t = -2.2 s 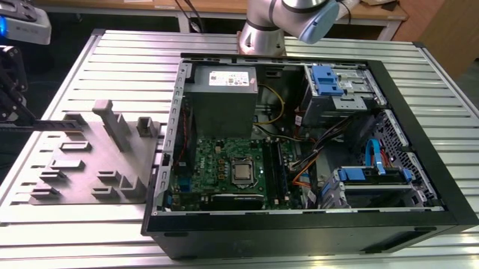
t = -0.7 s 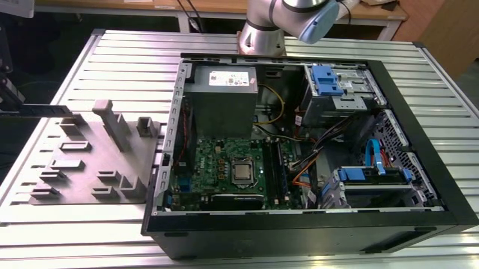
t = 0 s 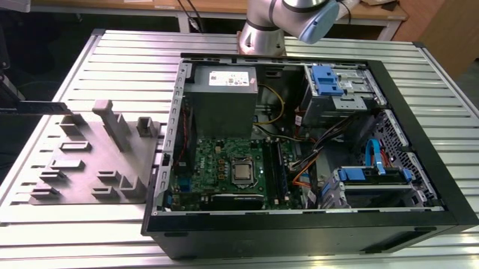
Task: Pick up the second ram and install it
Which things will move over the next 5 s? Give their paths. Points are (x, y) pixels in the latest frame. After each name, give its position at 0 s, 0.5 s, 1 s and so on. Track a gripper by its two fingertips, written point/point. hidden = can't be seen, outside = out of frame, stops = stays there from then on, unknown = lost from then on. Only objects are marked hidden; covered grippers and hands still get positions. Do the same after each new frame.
RAM stick: (21, 108) (21, 108) (23, 108) (31, 108) (40, 108) (50, 108) (60, 108) (69, 108) (80, 108) (91, 108) (100, 108)
gripper: (11, 117)/(11, 117) (11, 117)/(11, 117) (13, 117)/(13, 117) (21, 117)/(21, 117) (31, 116)/(31, 116) (41, 116)/(41, 116) (51, 116)/(51, 116) (61, 116)/(61, 116) (72, 116)/(72, 116) (83, 115)/(83, 115) (94, 115)/(94, 115)

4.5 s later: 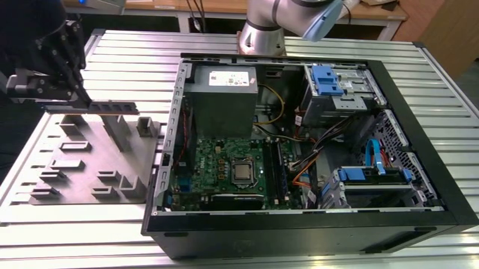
RAM stick: (91, 108) (100, 108) (112, 108) (125, 108) (139, 108) (153, 108) (167, 108) (179, 109) (191, 109) (203, 109) (216, 109)
gripper: (83, 115)/(83, 115) (94, 115)/(94, 115) (108, 115)/(108, 115) (121, 115)/(121, 115) (136, 114)/(136, 114) (149, 114)/(149, 114) (161, 114)/(161, 114) (174, 114)/(174, 114) (186, 113)/(186, 113) (199, 113)/(199, 113) (212, 113)/(212, 113)

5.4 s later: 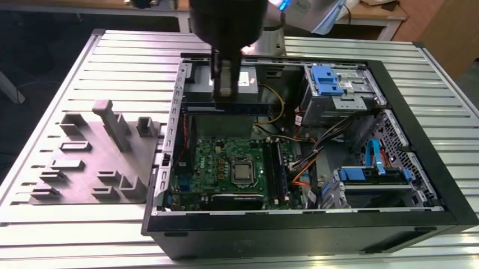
RAM stick: (227, 109) (240, 109) (252, 110) (260, 110) (263, 111) (263, 112) (262, 115) (262, 118) (262, 121) (261, 124) (261, 126)
gripper: (223, 113)/(223, 113) (237, 113)/(237, 113) (250, 112)/(250, 112) (259, 113)/(259, 113) (260, 112)/(260, 112) (260, 115)/(260, 115) (259, 118)/(259, 118) (258, 122)/(258, 122) (257, 125)/(257, 125) (257, 128)/(257, 128) (258, 129)/(258, 129)

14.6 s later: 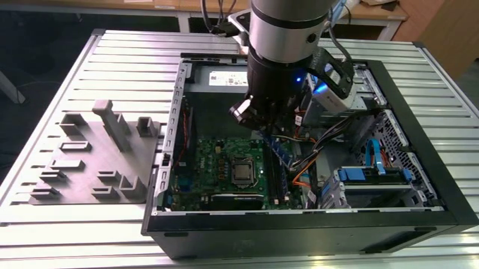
RAM stick: (269, 137) (270, 138) (270, 138) (271, 139) (271, 140) (272, 141) (272, 142) (273, 142) stops

